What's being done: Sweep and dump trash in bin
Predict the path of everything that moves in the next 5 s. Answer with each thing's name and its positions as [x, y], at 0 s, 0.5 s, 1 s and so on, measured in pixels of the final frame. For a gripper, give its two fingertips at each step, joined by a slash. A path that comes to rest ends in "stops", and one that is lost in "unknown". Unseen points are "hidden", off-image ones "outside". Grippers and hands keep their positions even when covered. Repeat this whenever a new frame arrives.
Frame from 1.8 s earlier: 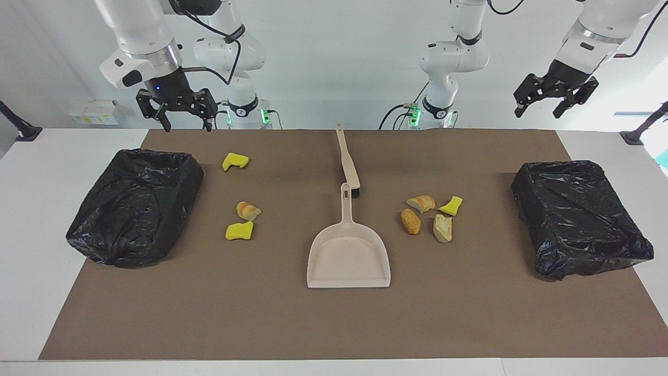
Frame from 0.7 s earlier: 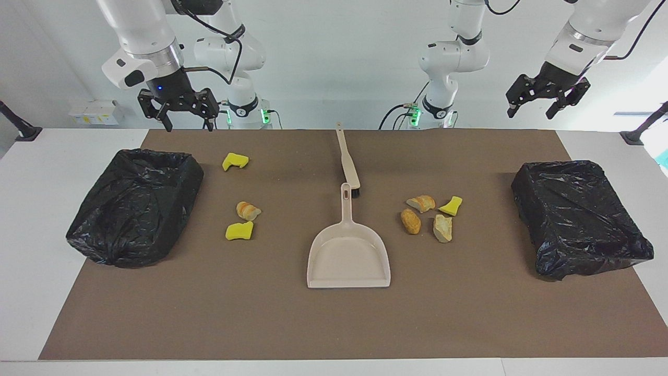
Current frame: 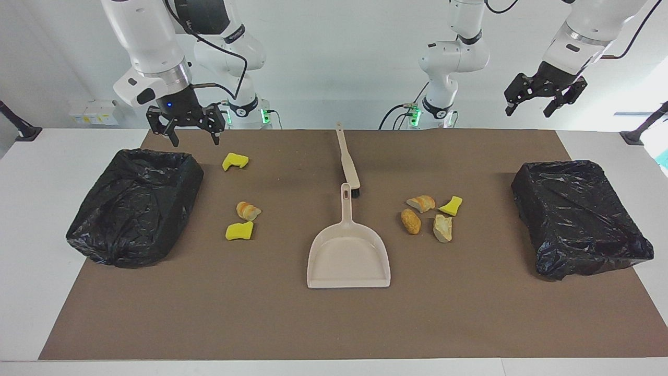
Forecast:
beige dustpan: [349, 248] [349, 248] [349, 248] [349, 248] [349, 248] [349, 248] [349, 248] [349, 248] [346, 247] [340, 247] [309, 251]
robot's left gripper: [511, 113]/[546, 113] [508, 112]/[544, 113] [481, 108]/[515, 111] [441, 105]/[473, 109] [390, 120]/[419, 122] [365, 124]/[392, 129] [366, 125]/[392, 129] [366, 125]/[393, 129] [367, 125]/[393, 129] [357, 127]/[383, 131] [331, 147]/[356, 149]
robot's right gripper: [179, 145]/[216, 143] [189, 163]/[224, 159] [199, 176]/[232, 171] [225, 193]/[258, 187] [270, 199]/[302, 193] [317, 206]/[347, 202] [339, 211]/[363, 208] [335, 211]/[356, 209] [340, 209]/[349, 208] [314, 203]/[324, 201] [268, 212]/[277, 206]

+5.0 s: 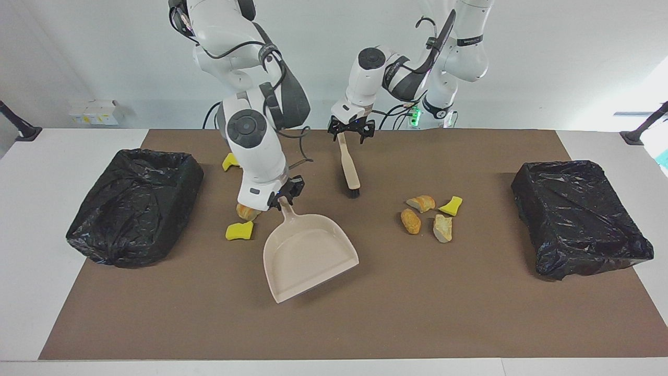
beige dustpan: [308, 251] [303, 243] [300, 238] [300, 236] [303, 231] [306, 218] [308, 209] [310, 208] [310, 208] [313, 208] [316, 209]
beige hand brush: [349, 164] [349, 164] [349, 164] [350, 165] [379, 164] [434, 171] [483, 183] [482, 194] [457, 201] [425, 202] [389, 197]
small croissant piece: [421, 203] [421, 203] [421, 203] [421, 203] [421, 203] [421, 203] [421, 203] [421, 203] [416, 201] [402, 197] [390, 191]
oval brown bread roll: [410, 221] [410, 221] [410, 221] [410, 221] [410, 221] [410, 221] [410, 221] [410, 221] [410, 221] [394, 221] [352, 216]
pale striped bread piece: [443, 228] [443, 228] [443, 228] [443, 228] [443, 228] [443, 228] [443, 228] [443, 228] [439, 229] [417, 230] [372, 224]
yellow sponge piece: [451, 206] [451, 206] [451, 206] [451, 206] [451, 206] [451, 206] [451, 206] [451, 206] [439, 208] [411, 209] [371, 203]
robot's left gripper: [331, 147]/[356, 149] [331, 143]/[355, 144] [331, 141]/[352, 142] [338, 143]/[345, 143] [362, 140]/[369, 140] [419, 140]/[427, 140] [472, 157]/[479, 156] [472, 165]/[479, 165] [448, 177]/[456, 176] [413, 178]/[420, 178] [378, 173]/[385, 173]
robot's right gripper: [267, 212]/[276, 206] [262, 211]/[269, 204] [253, 215]/[258, 207] [254, 217]/[259, 209] [260, 219]/[264, 210] [265, 210]/[268, 202] [271, 204]/[272, 196] [272, 205]/[273, 197] [272, 206]/[273, 198] [275, 206]/[275, 198] [279, 208]/[280, 200]

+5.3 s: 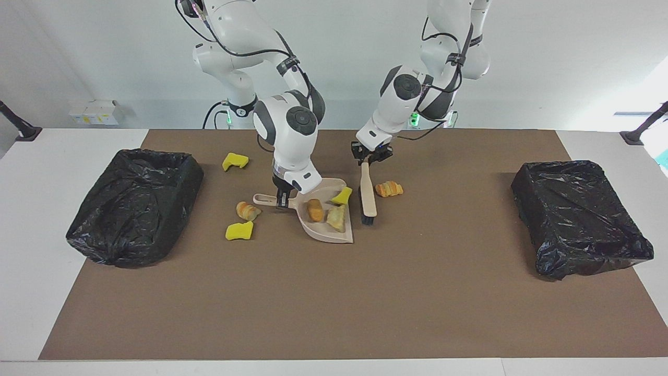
beige dustpan: [316, 209] [316, 209] [316, 209] [316, 209] [316, 209] [316, 209] [317, 209] [318, 210] [318, 212] [307, 213] [244, 208]
beige hand brush: [366, 189] [353, 185] [400, 168] [405, 167] [395, 175] [370, 174] [351, 178] [363, 188] [395, 168] [393, 160] [361, 160]
small croissant piece: [388, 189] [388, 189] [388, 189] [386, 189] [383, 189] [359, 190] [334, 190] [333, 189] [337, 190] [326, 188] [263, 182]
oval brown bread roll: [315, 210] [310, 210] [310, 210] [310, 210] [310, 210] [310, 210] [310, 210] [311, 211] [311, 214] [299, 215] [235, 214]
pale striped bread piece: [336, 217] [323, 212] [323, 212] [323, 212] [323, 212] [323, 212] [323, 212] [323, 212] [324, 215] [311, 215] [249, 213]
yellow sponge piece: [341, 195] [332, 191] [332, 191] [332, 191] [332, 191] [330, 192] [324, 192] [317, 191] [319, 194] [307, 194] [243, 191]
robot's left gripper: [361, 165]/[368, 166] [352, 157]/[359, 158] [380, 144]/[387, 142] [389, 146]/[395, 144] [364, 152]/[370, 152] [335, 150]/[342, 150] [329, 157]/[336, 158] [346, 163]/[353, 163] [385, 138]/[393, 138] [369, 135]/[376, 135] [349, 140]/[356, 140]
robot's right gripper: [280, 208]/[280, 200] [280, 208]/[280, 200] [280, 208]/[280, 200] [280, 208]/[280, 200] [280, 208]/[280, 200] [280, 208]/[280, 200] [280, 208]/[280, 200] [280, 208]/[280, 200] [279, 210]/[281, 202] [254, 214]/[255, 205] [200, 218]/[200, 209]

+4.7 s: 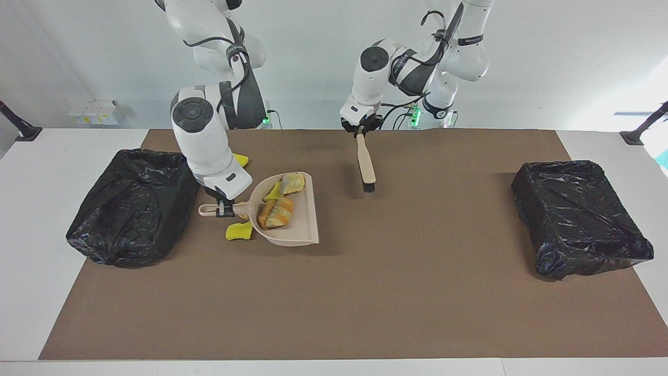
beige dustpan: [276, 209] [217, 208] [191, 205] [117, 187] [99, 184] [85, 180] [63, 178] [62, 172] [66, 170] [72, 171] [81, 184]
small croissant piece: [293, 183] [237, 182] [214, 179] [146, 164] [137, 169] [166, 179] stops
oval brown bread roll: [266, 214] [209, 213] [184, 209] [109, 186] [99, 183] [150, 195] [140, 197] stops
pale striped bread piece: [280, 213] [223, 212] [197, 209] [124, 193] [128, 207] [148, 221] stops
yellow sponge piece: [273, 191] [217, 191] [193, 187] [123, 168] [110, 167] [119, 173] [102, 170] [99, 163] [102, 159] [107, 160] [126, 185]
robot's left gripper: [355, 137]/[362, 136] [348, 140]/[355, 139] [351, 141]/[357, 141] [350, 142]/[356, 142] [346, 147]/[369, 145] [371, 166]/[396, 165] [414, 168]/[440, 169] [451, 172]/[478, 172] [489, 155]/[520, 157] [510, 121]/[545, 125] [509, 120]/[544, 123]
robot's right gripper: [232, 216]/[233, 206] [172, 218]/[173, 208] [111, 202]/[114, 192] [53, 173]/[58, 164] [51, 158]/[59, 150] [34, 146]/[43, 139] [16, 139]/[24, 130] [16, 137]/[22, 128] [23, 140]/[26, 130] [28, 143]/[32, 133] [47, 158]/[49, 148]

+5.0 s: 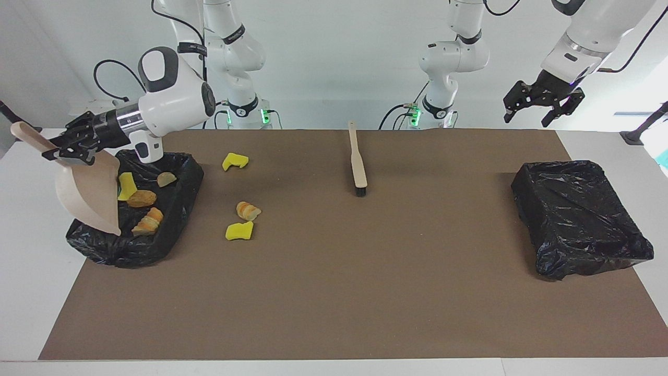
beige dustpan: [81, 185] [100, 177] [167, 185] [196, 191] [246, 203] [295, 209] [307, 209] [333, 228] [351, 244] [353, 250] [353, 250]
robot's right gripper: [46, 157]/[49, 147] [63, 149]/[66, 139] [123, 166]/[127, 157] [171, 167]/[179, 160] [222, 165]/[231, 160] [280, 167]/[290, 165] [314, 170]/[324, 170] [336, 189]/[346, 189] [346, 210]/[355, 209] [338, 209]/[366, 208] [322, 189]/[353, 188]

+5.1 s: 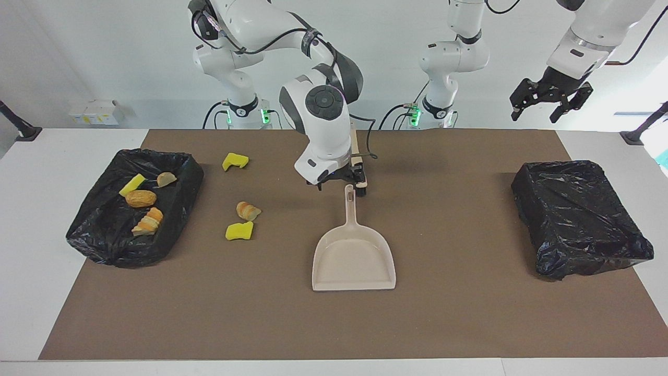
beige hand brush: [357, 163] [357, 163] [357, 163] [357, 163] [355, 162] [344, 160] [320, 159] [286, 164] [256, 156] [247, 140] [244, 132]
robot's right gripper: [321, 185]/[351, 184] [335, 162]/[364, 160] [343, 156]/[369, 155] [341, 143]/[365, 143] [346, 143]/[359, 143] [347, 138]/[354, 138] [320, 133]/[327, 135] [294, 145]/[301, 149] [271, 140]/[276, 145] [264, 120]/[269, 125] [261, 116]/[265, 121]

